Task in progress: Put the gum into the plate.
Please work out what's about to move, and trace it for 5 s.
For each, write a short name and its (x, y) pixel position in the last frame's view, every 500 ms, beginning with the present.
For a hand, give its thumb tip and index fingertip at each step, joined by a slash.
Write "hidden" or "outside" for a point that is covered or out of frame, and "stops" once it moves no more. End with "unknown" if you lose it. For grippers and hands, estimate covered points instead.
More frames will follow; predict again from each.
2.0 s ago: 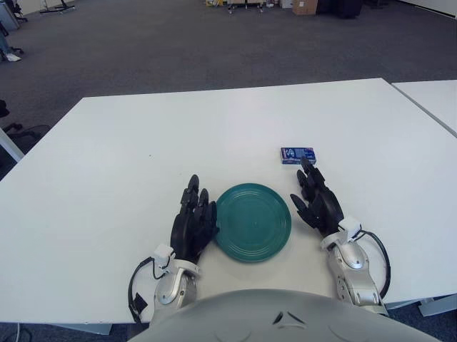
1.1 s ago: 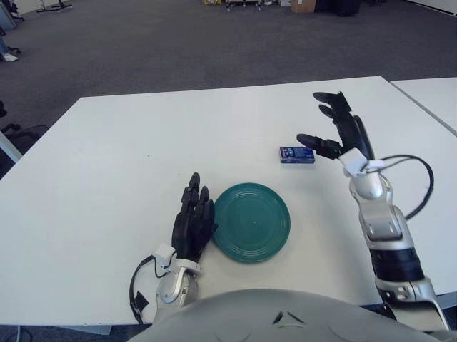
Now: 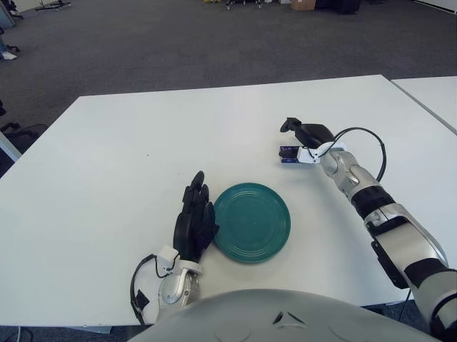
blue gum pack: (298, 155) (297, 154) (298, 150) (298, 149) (298, 150) (297, 150) (296, 149) (295, 149) (279, 141) (268, 155) (257, 181)
left robot hand: (210, 203)/(201, 172) (209, 202)/(201, 172) (207, 202)/(200, 171) (206, 200)/(200, 170) (208, 199)/(201, 170) (208, 199)/(201, 171) (207, 199)/(202, 173) (206, 199)/(203, 175) (207, 199)/(203, 174) (204, 198)/(202, 174) (202, 198)/(200, 174)
right robot hand: (279, 153)/(281, 130) (281, 168)/(283, 143) (282, 167)/(284, 143) (281, 165)/(285, 143) (281, 165)/(285, 145) (279, 163)/(284, 144) (278, 162)/(283, 143) (276, 160)/(283, 142) (265, 155)/(265, 132) (259, 174)/(251, 146) (253, 204)/(238, 171)

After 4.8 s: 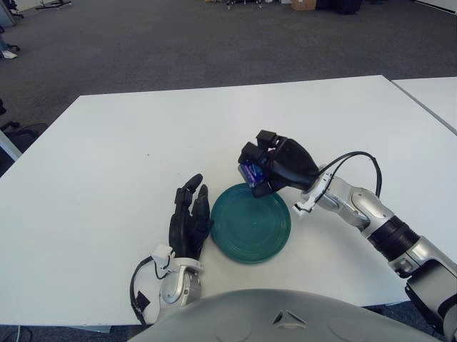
blue gum pack: (259, 171) (253, 197) (251, 217) (251, 226) stops
left robot hand: (203, 197)/(201, 175) (200, 199)/(199, 174) (201, 201)/(198, 175) (201, 204)/(199, 175) (192, 206)/(194, 174) (182, 209)/(190, 173) (175, 212)/(183, 172) (171, 213)/(180, 172) (166, 211)/(177, 172) (170, 211)/(178, 172) (176, 210)/(182, 173)
right robot hand: (253, 193)/(240, 161) (253, 219)/(234, 187) (252, 241)/(226, 207) (252, 249)/(222, 215) (253, 250)/(222, 218) (254, 251)/(222, 220) (265, 254)/(225, 226) (269, 249)/(222, 219) (261, 233)/(217, 193) (253, 207)/(225, 165) (267, 197)/(250, 153)

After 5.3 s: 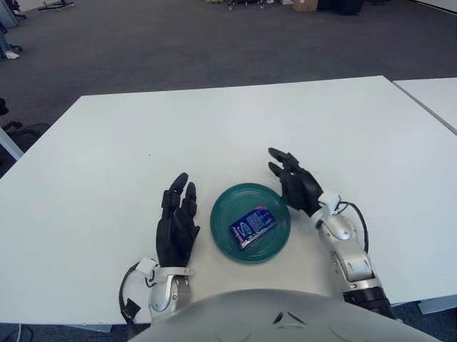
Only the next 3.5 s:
left robot hand: (178, 209)/(186, 173) (175, 210)/(184, 173) (173, 211)/(181, 173) (177, 209)/(185, 174) (191, 205)/(196, 175) (193, 205)/(195, 175) (193, 205)/(192, 177) (193, 204)/(191, 177)
right robot hand: (282, 197)/(268, 150) (305, 188)/(296, 145) (315, 183)/(306, 148) (317, 178)/(305, 156) (306, 178)/(305, 153) (299, 184)/(301, 155) stops

